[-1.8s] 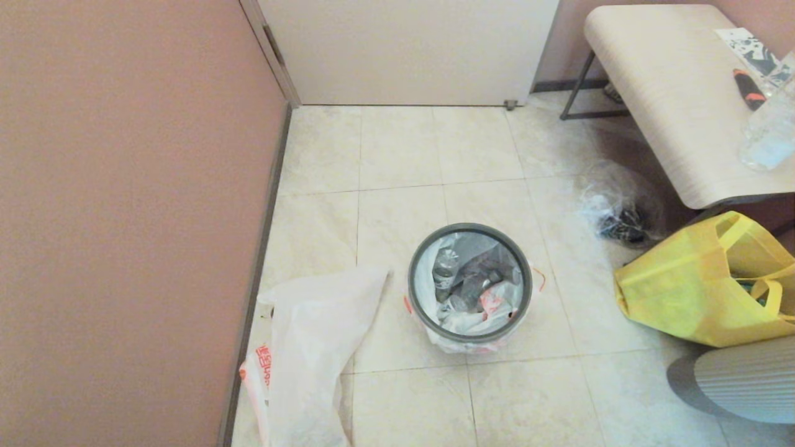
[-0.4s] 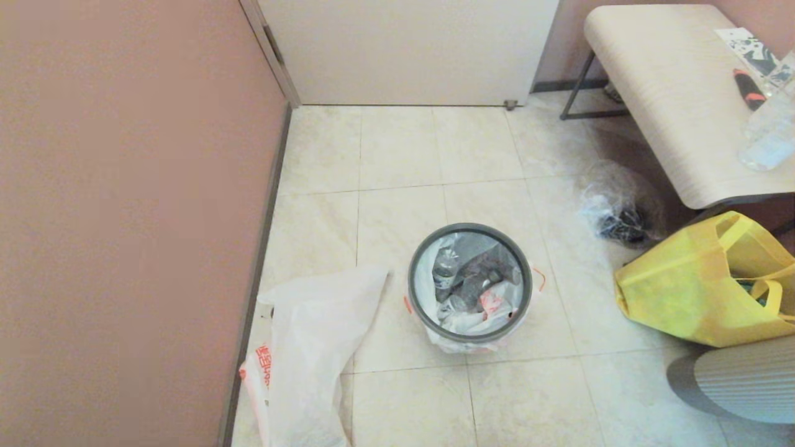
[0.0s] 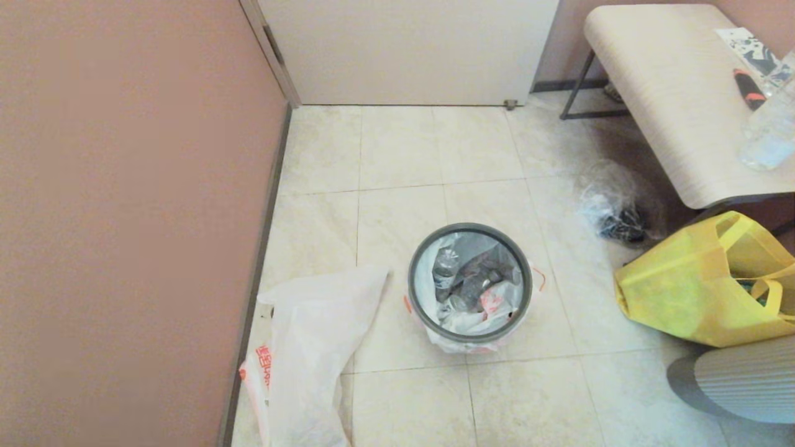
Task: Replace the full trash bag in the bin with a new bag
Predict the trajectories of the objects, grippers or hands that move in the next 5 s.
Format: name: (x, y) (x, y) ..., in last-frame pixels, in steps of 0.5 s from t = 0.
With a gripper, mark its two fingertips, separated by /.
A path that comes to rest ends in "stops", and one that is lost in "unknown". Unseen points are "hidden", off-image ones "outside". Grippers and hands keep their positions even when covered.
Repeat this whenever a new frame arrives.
gray bin ring: (470, 283) (470, 283) (470, 283) (470, 283) (469, 283) (467, 282) (466, 282) (468, 285) (470, 288) (503, 314) (575, 366)
robot's right gripper: outside outside (698, 266)/(699, 266) (572, 265)/(573, 265) (535, 288)/(543, 288) (514, 279)/(548, 279) (528, 274)/(529, 274) (529, 268)/(530, 268) (530, 269)/(532, 269) (564, 284)/(566, 284) (667, 346)/(669, 346)

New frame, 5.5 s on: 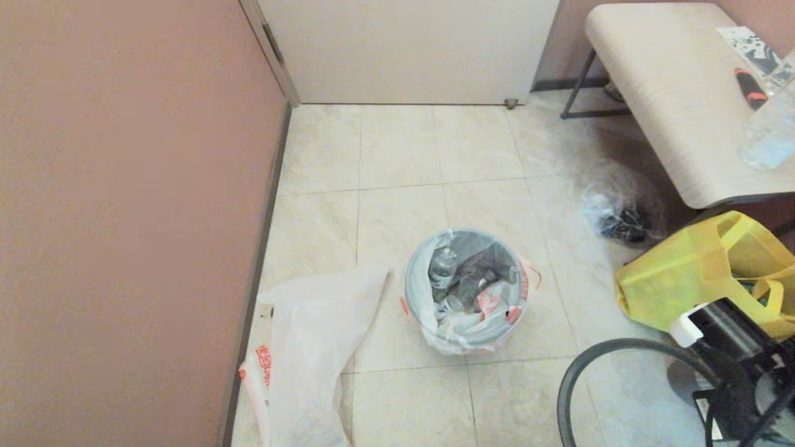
gray bin ring: (646, 412) (595, 394) (561, 386) (553, 394) (545, 402) stops
robot's right gripper: (736, 405)/(738, 404) (660, 392)/(662, 391) (606, 364)/(607, 364) (596, 378)/(625, 370) (592, 343)/(593, 343) (565, 286)/(572, 285) (538, 279)/(569, 275) (528, 275)/(566, 270) (527, 276)/(555, 273) (532, 283)/(533, 283) (530, 276)/(530, 276)

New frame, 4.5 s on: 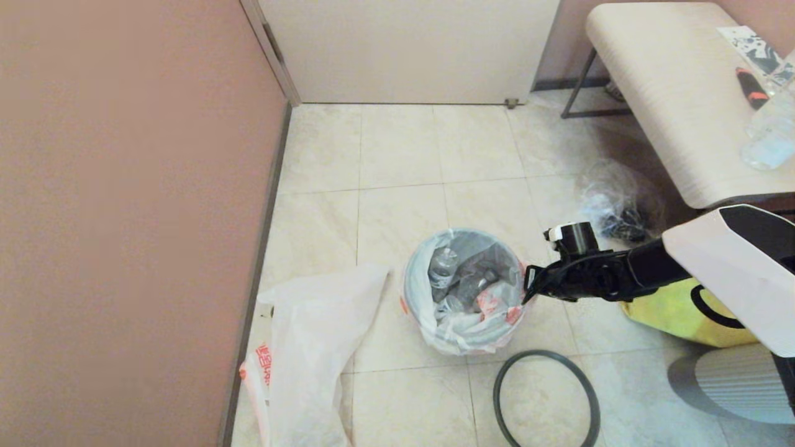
robot's right gripper: (531, 283)/(532, 283) (530, 275)/(531, 275) (535, 267)/(536, 267) (509, 261)/(510, 261) (486, 258)/(486, 259) (475, 263)/(475, 263) (451, 270)/(452, 270) (454, 273)/(455, 273) (472, 265)/(473, 265) (489, 267)/(490, 267) (486, 264)/(487, 265)

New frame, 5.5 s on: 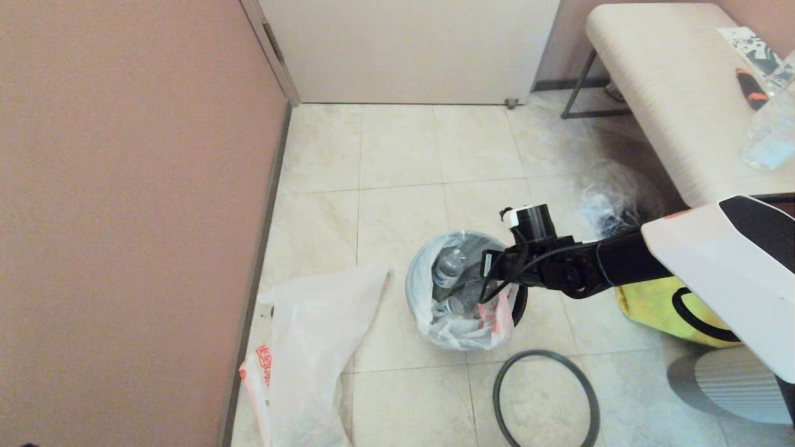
full white trash bag: (461, 291) (461, 289) (461, 288) (461, 290) (461, 292) (464, 290) (468, 280) (459, 293) (457, 299) (466, 304) (475, 316)
black trash bin: (467, 291) (467, 289) (467, 288) (467, 290) (467, 292) (470, 290) (477, 280) (467, 305) (465, 308) (475, 307) (484, 324)
robot's left gripper: outside (239, 331)/(240, 331) (366, 271)/(382, 277) (400, 274)/(425, 280) (413, 281)/(419, 283) (418, 283)/(423, 285) (423, 278)/(429, 280) (409, 271)/(413, 273) (411, 273)/(416, 274) (422, 287)/(426, 289) (429, 305)/(433, 307)
robot's right gripper: (492, 263)/(492, 263) (491, 261)/(492, 261) (486, 259)/(487, 259) (487, 255)/(488, 255) (486, 256)/(487, 256) (480, 250)/(481, 250) (469, 227)/(470, 227) (476, 240)/(477, 240) (468, 247)/(469, 247) (473, 255)/(473, 255) (475, 248)/(476, 249)

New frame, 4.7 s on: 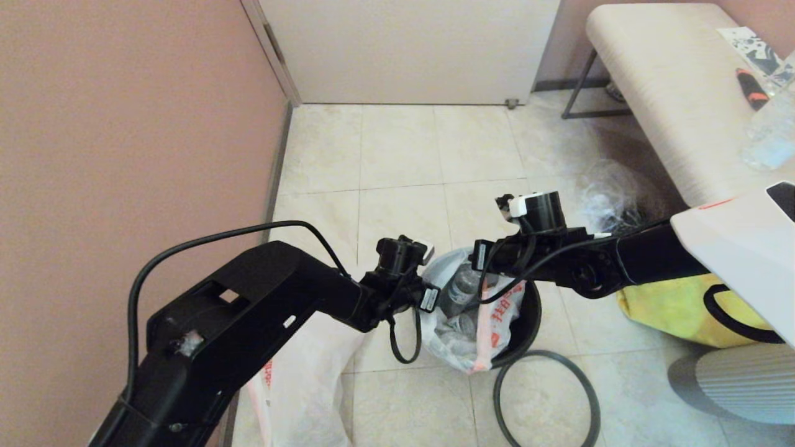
full white trash bag: (470, 307) (476, 319) (467, 315) (466, 310) (472, 302) (501, 234) (530, 196) (557, 191) (576, 187) (546, 194) (543, 202)
black trash bin: (479, 308) (486, 330) (484, 327) (482, 321) stops
robot's left gripper: (425, 295)/(430, 297) (430, 307)/(434, 310) (429, 301)/(433, 304) (410, 261)/(439, 270) (374, 265)/(403, 274) (353, 329)/(354, 330) (352, 352)/(353, 352) (355, 353)/(355, 353) (360, 346)/(360, 347) stops
robot's right gripper: (473, 253)/(473, 254) (476, 243)/(477, 244) (474, 218)/(475, 218) (485, 240)/(486, 240) (505, 217)/(506, 217) (561, 51)/(563, 51) outside outside (650, 67)/(665, 67) (596, 160)/(634, 156) (599, 217)/(631, 218)

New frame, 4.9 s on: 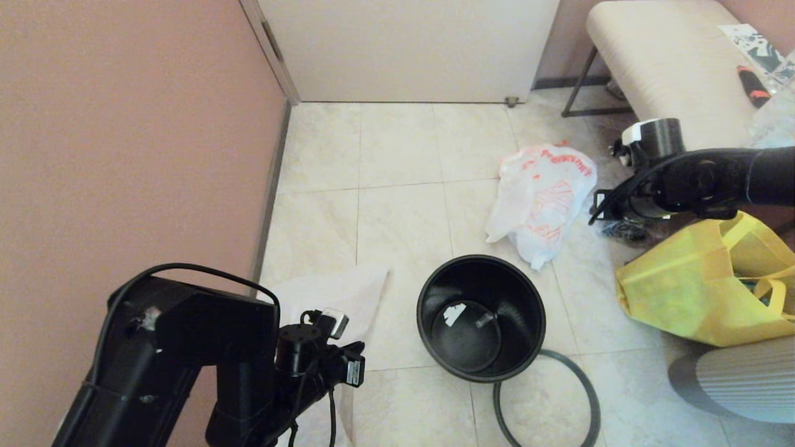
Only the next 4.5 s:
robot's left gripper: (361, 347)/(361, 347) (360, 351)/(361, 352) (356, 352)/(356, 352) (356, 353)/(357, 353) (355, 351)/(356, 352) (355, 351)/(356, 351) (355, 349)/(356, 349) (344, 347)/(345, 347) (325, 345)/(325, 345) (329, 353)/(332, 354)
robot's right gripper: (594, 209)/(629, 210) (665, 274)/(666, 274) (783, 328)/(785, 328) outside outside outside outside outside outside outside

